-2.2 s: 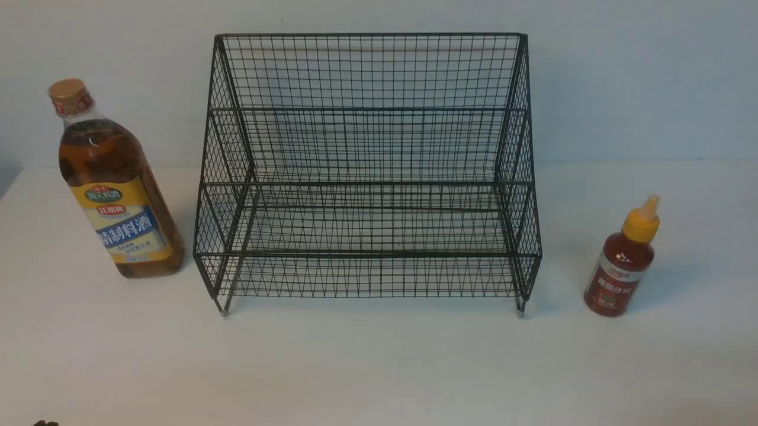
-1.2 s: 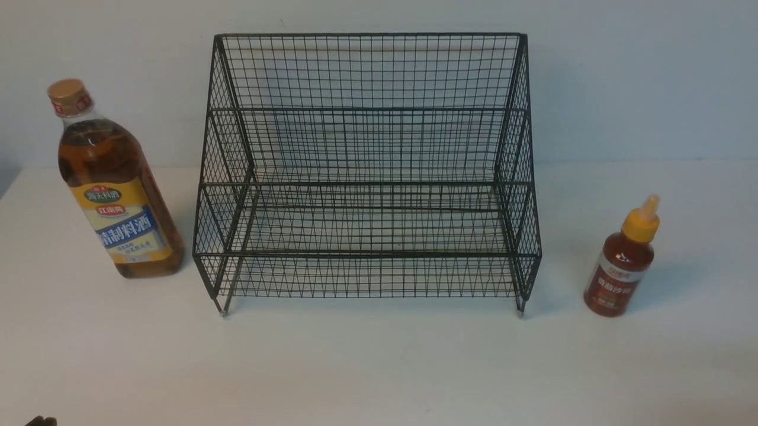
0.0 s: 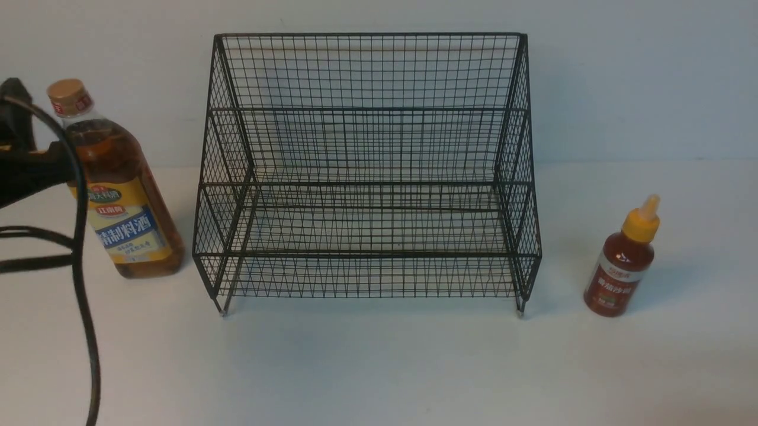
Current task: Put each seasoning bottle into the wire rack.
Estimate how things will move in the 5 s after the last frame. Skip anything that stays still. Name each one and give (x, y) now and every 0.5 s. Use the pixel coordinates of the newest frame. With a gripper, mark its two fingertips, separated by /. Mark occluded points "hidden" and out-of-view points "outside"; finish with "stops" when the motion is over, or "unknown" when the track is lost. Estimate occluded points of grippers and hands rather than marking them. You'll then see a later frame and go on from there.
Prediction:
large amber cooking wine bottle: (120, 189) (120, 189) (120, 189) (120, 189) (93, 125) (96, 38) (192, 4) (268, 8) (261, 8) (255, 18) (269, 55)
robot's left gripper: outside/(19, 84) outside/(66, 54) (31, 96)/(96, 86) (64, 99)/(102, 98) (26, 1)/(70, 1) outside outside outside outside outside outside

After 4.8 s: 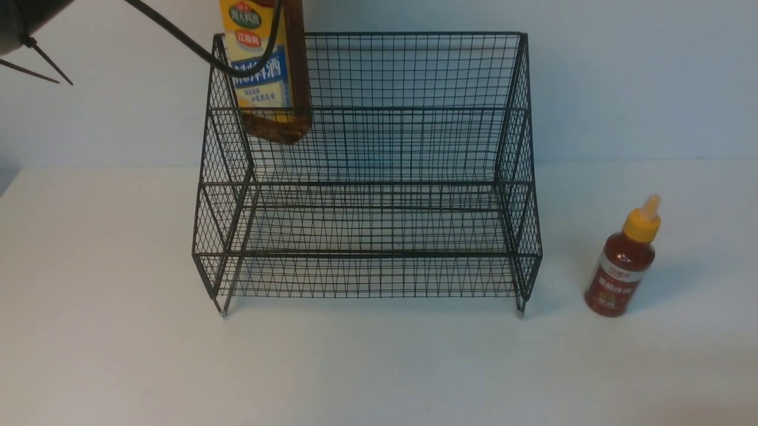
large amber cooking wine bottle: (261, 38) (282, 81) (294, 108) (297, 110) (297, 110) (297, 110) (298, 110) (302, 109) (308, 110) stops
robot's left gripper: outside outside/(301, 6) (272, 8)/(305, 16) outside outside (272, 75)/(273, 75) (299, 98)/(299, 98) (315, 102)/(315, 102) (313, 99)/(313, 99) outside (59, 170)/(59, 170)

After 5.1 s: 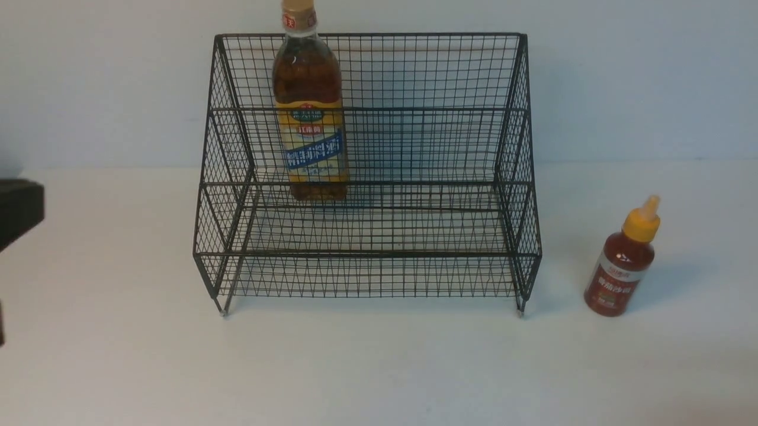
red sauce bottle with yellow cap: (622, 263) (622, 263) (622, 263) (622, 263) (622, 263) (622, 263) (622, 263) (622, 263) (622, 263) (622, 263) (636, 244)
robot's left gripper: (35, 197)/(35, 197) outside (42, 421)/(42, 421) outside stops
robot's right gripper: outside outside outside outside outside outside outside outside (709, 170)/(719, 170) (626, 200)/(666, 200) (614, 209)/(636, 208)

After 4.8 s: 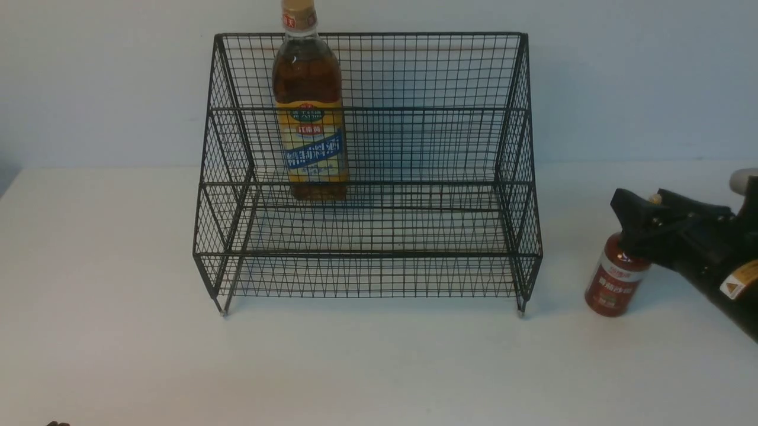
red sauce bottle with yellow cap: (623, 263) (656, 217) (573, 172) (497, 181) (464, 213) (464, 230) stops
robot's right gripper: (613, 206)/(648, 205) (655, 152)/(681, 149) (568, 65)/(592, 55) (450, 91)/(470, 83) (434, 149)/(452, 139) (433, 172)/(450, 163) (433, 161)/(466, 150) outside outside outside outside

